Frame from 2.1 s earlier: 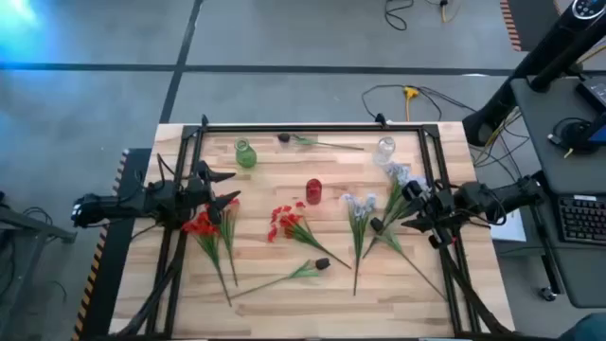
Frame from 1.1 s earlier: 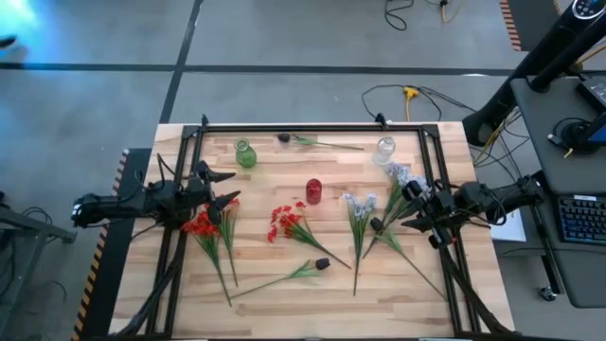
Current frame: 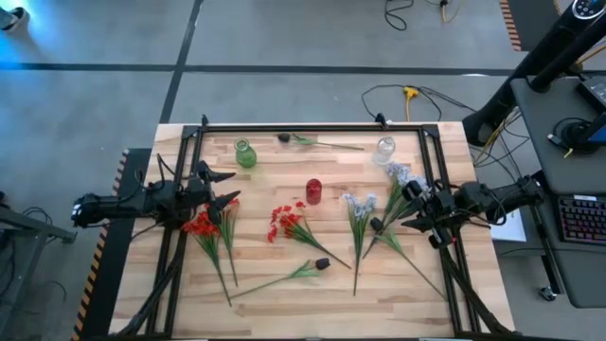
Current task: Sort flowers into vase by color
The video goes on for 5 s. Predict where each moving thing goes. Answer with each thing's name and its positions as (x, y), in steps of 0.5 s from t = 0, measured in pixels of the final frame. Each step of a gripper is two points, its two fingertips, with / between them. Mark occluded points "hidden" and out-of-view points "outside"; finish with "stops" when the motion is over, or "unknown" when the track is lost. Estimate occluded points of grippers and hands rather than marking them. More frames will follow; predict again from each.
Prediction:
robot's left gripper: (236, 176)/(240, 191) (236, 179)/(235, 188) (234, 173)/(235, 180) (237, 174)/(236, 182) (241, 177)/(239, 184) (250, 189)/(247, 197) (260, 204)/(262, 215) (265, 197)/(269, 210) (263, 191)/(267, 205) (258, 195)/(262, 209) (249, 194)/(252, 208)
robot's right gripper: (397, 226)/(395, 222) (395, 210)/(394, 206) (393, 203)/(392, 200) (393, 203)/(392, 199) (392, 204)/(391, 200) (392, 204)/(391, 200) (390, 190)/(390, 187) (379, 184)/(380, 181) (366, 182)/(368, 180) (353, 195)/(355, 193) (340, 218)/(343, 216)

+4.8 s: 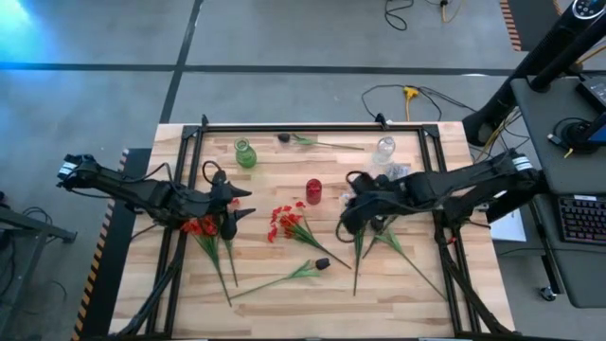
light blue flower bunch: (358, 225) (358, 225) (358, 225) (358, 225) (358, 225) (358, 226) (357, 226) (348, 226) (348, 223) (341, 218) (319, 229)
robot's left gripper: (252, 195)/(255, 209) (248, 192)/(251, 207) (245, 181)/(250, 195) (245, 180)/(250, 195) (245, 180)/(250, 194) (246, 180)/(251, 194) (246, 180)/(251, 194) (246, 180)/(251, 194) (248, 181)/(253, 195) (249, 181)/(254, 195) (251, 186)/(256, 199)
robot's right gripper: (346, 206)/(348, 204) (339, 224)/(342, 221) (343, 229)/(353, 223) (353, 236)/(366, 229) (350, 241)/(363, 235) (350, 245)/(365, 237) (351, 244)/(363, 239) (353, 242)/(356, 241) (353, 239)/(354, 239) (349, 234)/(349, 233) (329, 236)/(329, 235)

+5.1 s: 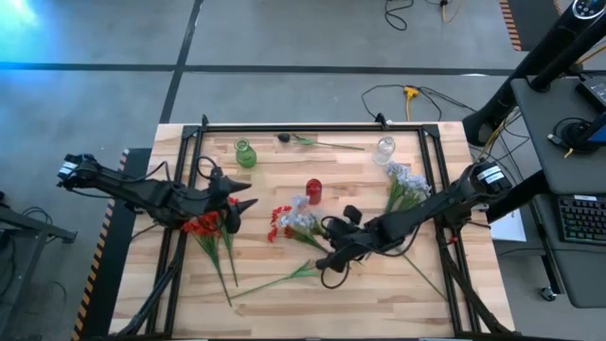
light blue flower bunch: (314, 232) (307, 233) (312, 230) (317, 231) (319, 231) (315, 231) (312, 224) (307, 214) (295, 200) (288, 184) (287, 178)
robot's left gripper: (252, 187)/(257, 199) (260, 185)/(265, 198) (279, 194)/(282, 209) (289, 210)/(288, 226) (300, 221)/(299, 243) (319, 225)/(320, 252) (328, 220)/(330, 235) (327, 220)/(327, 221) (313, 197)/(313, 197) (304, 178)/(304, 178) (305, 173)/(305, 173)
robot's right gripper: (323, 237)/(323, 236) (317, 242)/(317, 241) (317, 237)/(317, 237) (322, 240)/(322, 240) (320, 243)/(320, 242) (314, 238)/(314, 238) (314, 239)/(314, 238) (319, 237)/(320, 225) (331, 234)/(331, 217) (337, 243)/(335, 226) (338, 245)/(336, 228)

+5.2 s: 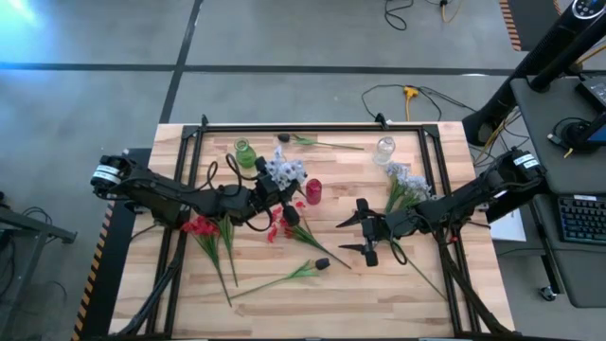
light blue flower bunch: (288, 178) (296, 170) (299, 161) (306, 152) (312, 143) (315, 145) (317, 147) stops
robot's left gripper: (306, 174)/(306, 174) (311, 169)/(311, 169) (310, 161)/(310, 162) (323, 153)/(323, 153) (326, 147)/(326, 147) (327, 148)/(327, 148) (327, 150)/(327, 150) (330, 152)/(330, 152) stops

